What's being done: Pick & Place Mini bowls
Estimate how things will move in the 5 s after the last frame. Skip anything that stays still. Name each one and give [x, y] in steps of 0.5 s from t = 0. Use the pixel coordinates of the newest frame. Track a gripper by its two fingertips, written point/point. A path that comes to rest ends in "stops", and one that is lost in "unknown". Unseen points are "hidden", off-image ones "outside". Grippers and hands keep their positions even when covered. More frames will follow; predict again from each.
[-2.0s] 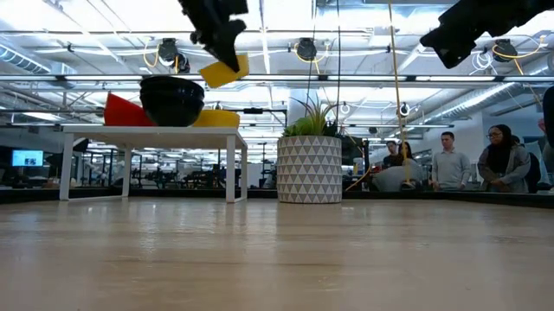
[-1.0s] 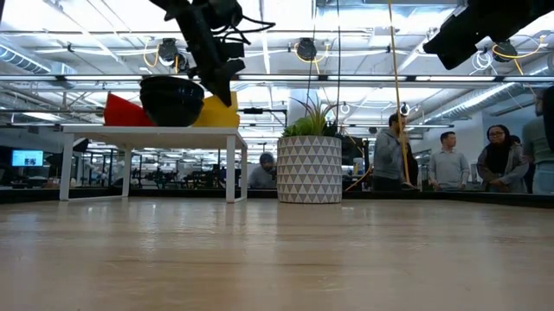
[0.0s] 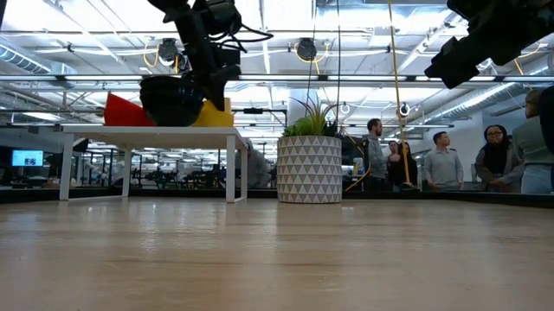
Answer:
left gripper: [222, 111]/[220, 108] [222, 111]/[220, 108] [222, 111]/[217, 108] [221, 102]/[212, 99] [202, 78]/[193, 77] [160, 58]/[153, 57] [123, 61]/[118, 60] [122, 83]/[118, 82] [118, 83]/[114, 82] [120, 92]/[117, 90] [131, 82]/[127, 81]
right gripper: [425, 73]/[432, 60] [425, 73]/[432, 60] [425, 73]/[432, 60] [425, 73]/[432, 60] [424, 71]/[432, 58] [423, 51]/[437, 36] [427, 26]/[449, 7] [428, 41]/[450, 26] stops

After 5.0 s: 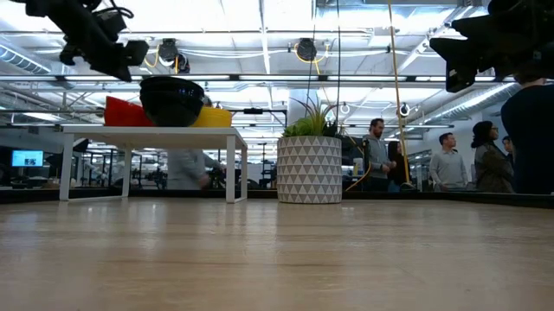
left gripper: [131, 82]/[127, 81] [124, 104]/[120, 102] [140, 98]/[137, 96] [150, 84]/[147, 83] [153, 81]/[150, 82] [154, 85]/[149, 86] [150, 69]/[146, 70] [145, 57]/[141, 59] [138, 80]/[134, 81] [136, 106]/[132, 107] [135, 109]/[132, 111]
right gripper: [428, 41]/[451, 22] [428, 42]/[450, 23] [428, 49]/[451, 31] [428, 55]/[449, 37] [423, 63]/[441, 45] [418, 70]/[432, 52] [417, 71]/[430, 53] stops

